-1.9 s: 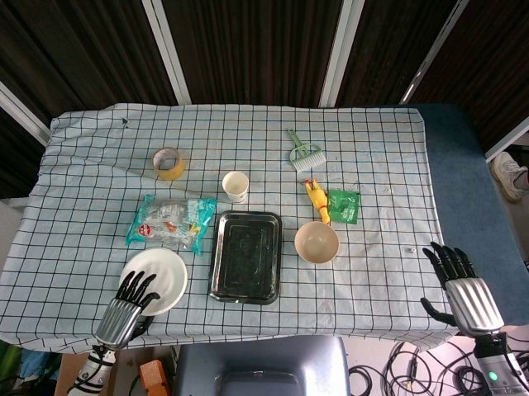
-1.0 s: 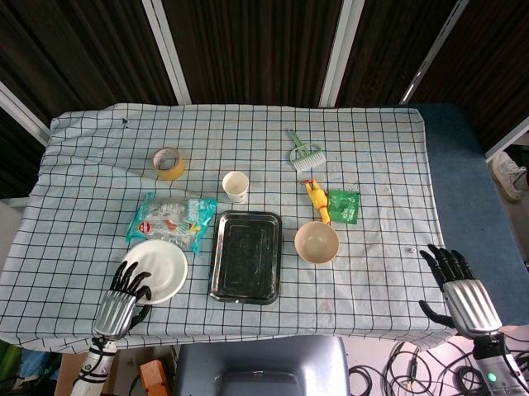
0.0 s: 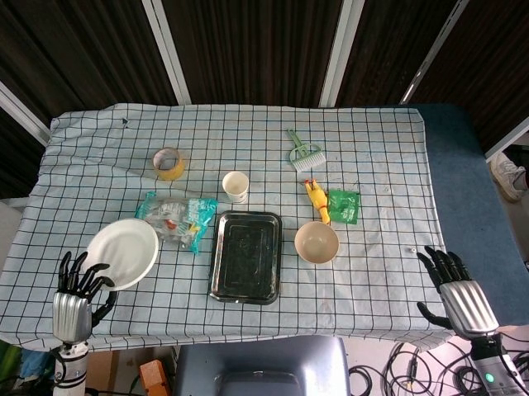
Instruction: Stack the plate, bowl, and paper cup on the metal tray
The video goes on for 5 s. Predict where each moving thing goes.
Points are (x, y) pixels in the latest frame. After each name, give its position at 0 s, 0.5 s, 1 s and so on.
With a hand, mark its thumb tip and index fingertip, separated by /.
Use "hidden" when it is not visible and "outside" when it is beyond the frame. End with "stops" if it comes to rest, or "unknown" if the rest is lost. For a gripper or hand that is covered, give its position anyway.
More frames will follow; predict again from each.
white paper plate: (121, 255) (187, 248) (237, 254) (247, 252) (243, 252) (242, 255) (241, 259) (241, 257) stops
left robot hand: (114, 290)/(113, 285) (174, 281)/(174, 277) (221, 283)/(223, 279) (232, 280)/(235, 275) (230, 279)/(233, 275) (230, 281)/(237, 268) (231, 287)/(243, 257) (228, 284)/(240, 247) (229, 284)/(246, 244) (227, 286)/(254, 245) (186, 283)/(204, 240)
right robot hand: (418, 304)/(417, 253) (424, 301)/(426, 250) (432, 296)/(438, 244) (440, 290)/(450, 238) (443, 288)/(455, 235) (442, 288)/(454, 236) (442, 289)/(454, 236) (440, 291)/(451, 238) (438, 292)/(449, 239) (438, 294)/(448, 240) (434, 296)/(441, 243)

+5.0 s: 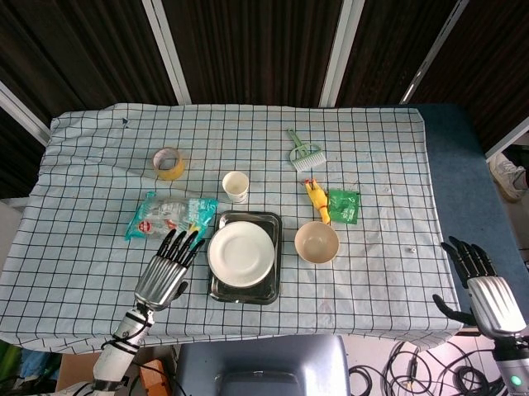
left robot hand: (186, 283)/(204, 240) (107, 291)/(104, 248) (58, 295)/(42, 253) (53, 295)/(35, 253) (51, 296)/(31, 254) (51, 296)/(31, 254) (52, 295)/(34, 254) (54, 295)/(36, 253) (57, 293)/(40, 250) (61, 290)/(44, 248) (60, 289)/(43, 247)
right robot hand: (434, 296)/(441, 243) (359, 280)/(348, 246) (286, 269)/(265, 249) (238, 269)/(219, 252) (225, 273)/(206, 254) (223, 275)/(204, 255) (228, 272)/(209, 251) (240, 259)/(222, 229) (310, 264)/(291, 233) (340, 269)/(324, 243) (335, 263)/(331, 255)

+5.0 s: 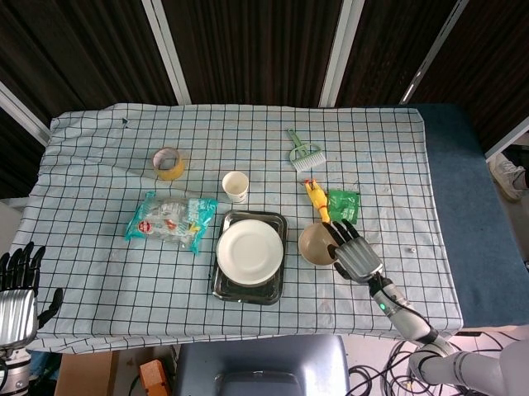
beige bowl: (320, 244) (315, 237) (269, 234) (251, 239) (248, 243) stops
white paper cup: (236, 186) (236, 186) (236, 186) (236, 186) (236, 186) (236, 186) (236, 186) (236, 186) (236, 186) (243, 191) (247, 192)
left robot hand: (60, 289)/(43, 247) (60, 289)/(43, 247) (58, 290)/(41, 248) (57, 291)/(40, 249) (60, 291)/(43, 249) (60, 290)/(44, 248) (55, 287)/(37, 244) (45, 283)/(24, 241) (36, 281)/(12, 239) stops
right robot hand: (335, 263)/(331, 255) (323, 256)/(320, 246) (280, 254)/(275, 246) (263, 258)/(257, 249) (262, 264)/(252, 249) (274, 258)/(260, 234) (279, 229)/(269, 202) (260, 209)/(251, 182) (242, 210)/(234, 189) (246, 207)/(241, 189) (246, 207)/(241, 190)

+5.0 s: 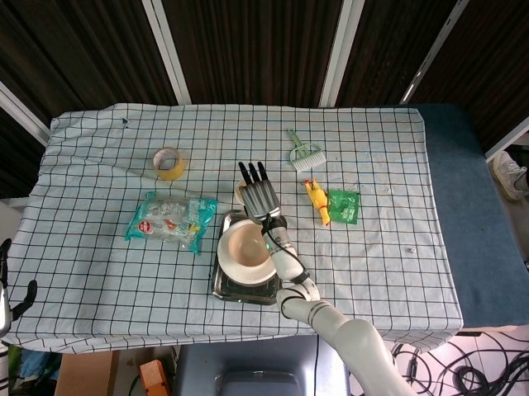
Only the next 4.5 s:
white paper cup: (247, 192) (242, 191) (260, 219) (265, 239) (256, 247) (251, 245) stops
left robot hand: (33, 280)/(9, 239) (43, 284)/(23, 241) (50, 284)/(31, 242) (50, 284)/(31, 242) (50, 284)/(31, 242) (49, 285)/(31, 243) (47, 285)/(28, 243) (43, 287)/(22, 245) (41, 293)/(21, 250) (41, 300)/(24, 256)
right robot hand: (246, 207)/(241, 190) (242, 209)/(238, 191) (265, 237)/(261, 223) (269, 254)/(269, 248) (258, 262)/(260, 257) (253, 259)/(252, 253) (254, 252)/(243, 235) (278, 261)/(262, 227) (362, 279)/(348, 238) (424, 285)/(425, 242)

